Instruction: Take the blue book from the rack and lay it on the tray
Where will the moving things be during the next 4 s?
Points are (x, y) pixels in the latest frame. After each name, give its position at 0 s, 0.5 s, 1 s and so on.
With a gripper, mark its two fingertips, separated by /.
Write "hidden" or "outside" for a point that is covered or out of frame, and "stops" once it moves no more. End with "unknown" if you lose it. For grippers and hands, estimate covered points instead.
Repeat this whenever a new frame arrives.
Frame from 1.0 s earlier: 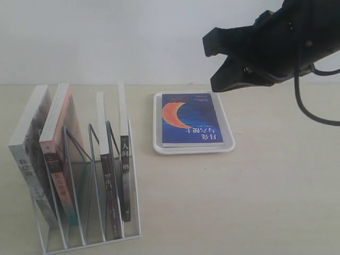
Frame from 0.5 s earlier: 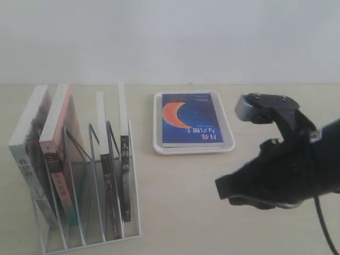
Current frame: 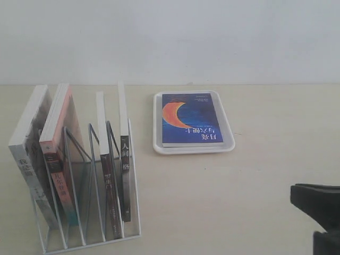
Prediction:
robot's right gripper: (296, 195)/(296, 195) outside outside outside outside stops

